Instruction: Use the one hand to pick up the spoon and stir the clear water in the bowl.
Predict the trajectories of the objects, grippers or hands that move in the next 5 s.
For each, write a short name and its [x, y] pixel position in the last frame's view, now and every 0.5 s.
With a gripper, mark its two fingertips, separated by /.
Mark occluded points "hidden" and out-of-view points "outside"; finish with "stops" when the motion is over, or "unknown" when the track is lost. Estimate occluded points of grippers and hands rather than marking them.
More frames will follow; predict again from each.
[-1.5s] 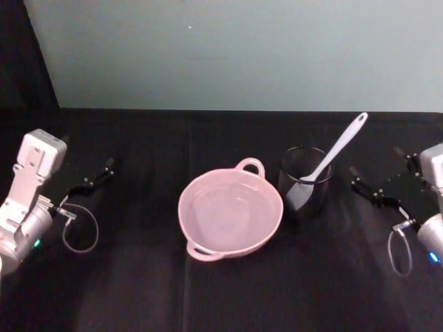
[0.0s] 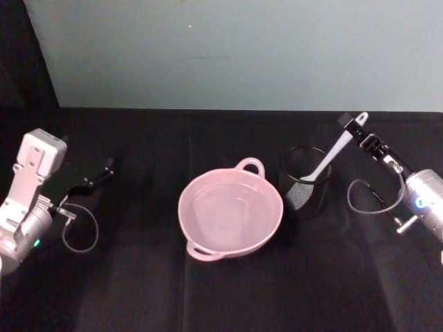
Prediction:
white silicone spoon: [325, 163] [325, 145] [326, 126] [326, 110] [325, 96] [319, 98] [232, 156] [217, 182] [216, 178] [219, 170] [213, 175]
robot's right gripper: [345, 111]/[358, 119] [352, 112]/[356, 114] [349, 82]/[354, 82] [333, 35]/[339, 33] [332, 34]/[337, 32] [322, 38]/[327, 35] [230, 100]/[235, 96] [210, 140]/[215, 136] [199, 134]/[203, 131] [236, 112]/[241, 109] [243, 126]/[248, 122]

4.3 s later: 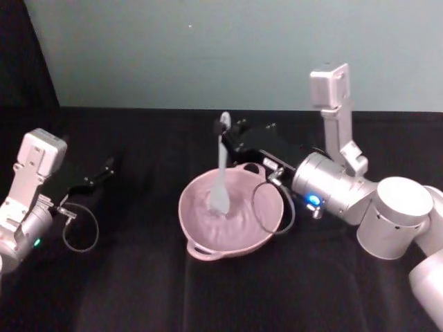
white silicone spoon: [221, 168] [215, 173] [209, 178] [208, 176] [250, 160] [241, 175] [196, 183] [230, 162] [267, 156] [224, 180] [238, 176]
robot's right gripper: [215, 120]/[220, 117] [250, 117]/[255, 114] [209, 145]/[214, 141] [203, 129]/[207, 126] [258, 109]/[263, 106] [234, 131]/[239, 127] [186, 136]/[191, 132] [224, 114]/[229, 111] [267, 105]/[273, 103] [214, 134]/[219, 130] [185, 129]/[191, 126]

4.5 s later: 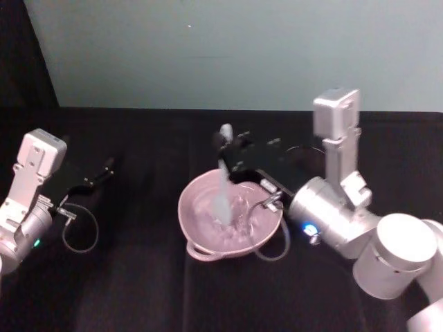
white silicone spoon: [224, 180] [238, 176] [252, 173] [260, 169] [247, 164] [233, 159] [242, 165] [210, 187] [208, 177] [256, 164] [255, 176]
robot's right gripper: [214, 134]/[219, 130] [185, 129]/[191, 126] [246, 104]/[251, 101] [250, 127]/[256, 124] [185, 134]/[191, 131] [211, 110]/[217, 107] [254, 110]/[259, 108] [203, 141]/[208, 138] [192, 127]/[197, 124] [263, 109]/[268, 106] [252, 125]/[257, 123]

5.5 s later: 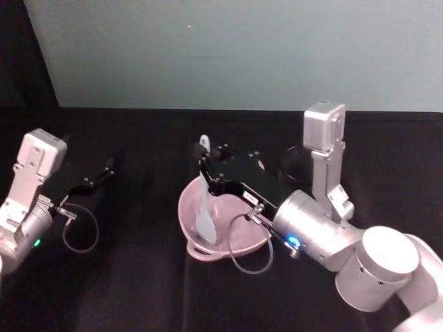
white silicone spoon: [205, 194] [231, 174] [241, 166] [226, 177] [211, 188] [238, 171] [248, 172] [213, 185] [236, 139] [292, 116] [315, 133]
robot's right gripper: [195, 145]/[200, 141] [199, 127]/[205, 124] [265, 107]/[271, 105] [239, 130]/[245, 127] [198, 143]/[203, 140] [229, 119]/[235, 117] [252, 119]/[257, 117] [197, 141]/[203, 137] [225, 86]/[231, 82] [308, 43]/[315, 41] [325, 77]/[331, 75]

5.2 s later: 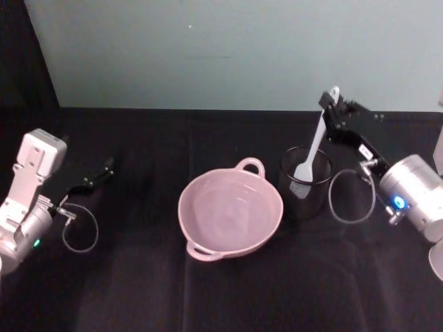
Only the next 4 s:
white silicone spoon: [315, 147] [317, 159] [323, 167] [325, 169] stops
robot's right gripper: [325, 92]/[331, 91] [338, 108]/[343, 109] [345, 114]/[358, 118] [359, 119]/[389, 125] [379, 157]/[417, 155] [372, 156]/[412, 145] [357, 148]/[396, 133] [355, 159]/[393, 142] [355, 158]/[393, 141]

